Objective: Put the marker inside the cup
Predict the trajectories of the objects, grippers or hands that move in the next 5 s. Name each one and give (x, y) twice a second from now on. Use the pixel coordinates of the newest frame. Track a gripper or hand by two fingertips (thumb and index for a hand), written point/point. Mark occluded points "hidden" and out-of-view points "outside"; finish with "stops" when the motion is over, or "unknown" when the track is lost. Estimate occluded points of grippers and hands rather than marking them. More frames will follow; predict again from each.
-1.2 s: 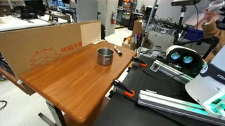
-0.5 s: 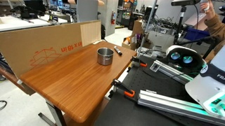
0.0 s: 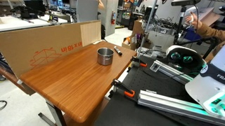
black and white marker: (118, 51) (118, 51) (118, 51) (118, 51) (118, 51) (118, 51) (117, 49) (111, 41) (104, 35) (100, 40) (100, 45)
white VR controller: (190, 17) (183, 24) (176, 32) (175, 33) (174, 35) (174, 35) (179, 28) (188, 20) (196, 15) (203, 15) (204, 18)
human hand: (192, 14)/(186, 18) (186, 23)/(181, 27) (180, 31)/(175, 36) (178, 34)/(173, 38) (176, 36)/(171, 40) (175, 37)/(171, 40) (180, 30)/(175, 33) (189, 19)/(183, 23) (197, 13)/(189, 18) (204, 14)/(195, 18) (205, 18)/(195, 21)
gripper: (137, 7)/(126, 1) (130, 25)/(119, 22) (127, 37)/(117, 35) (127, 43)/(117, 42) (124, 47)/(114, 46) (120, 49)/(115, 49) (117, 48)/(114, 48) (109, 39)/(106, 39) (102, 28)/(99, 27) (97, 34)/(94, 34) (96, 39)/(93, 39)

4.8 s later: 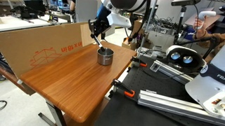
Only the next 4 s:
black and white marker: (99, 43) (103, 46) (105, 45) (104, 47) (103, 50) (103, 52) stops
white VR controller: (204, 18) (203, 19) (202, 23) (201, 23) (200, 23) (200, 21) (201, 14) (200, 13) hidden
human hand: (205, 17)/(195, 20) (204, 19)/(195, 22) (202, 23)/(192, 28) (201, 23)/(192, 27) (200, 23)/(192, 27) (201, 21)/(192, 24) (202, 15)/(193, 17) (200, 14)/(191, 16) outside
gripper: (95, 37)/(92, 37) (98, 40)/(95, 40) (100, 38)/(97, 38) (99, 35)/(97, 36) (101, 42)/(97, 43) (104, 43)/(95, 45) (102, 38)/(92, 39) (100, 33)/(88, 33) (100, 33)/(88, 33)

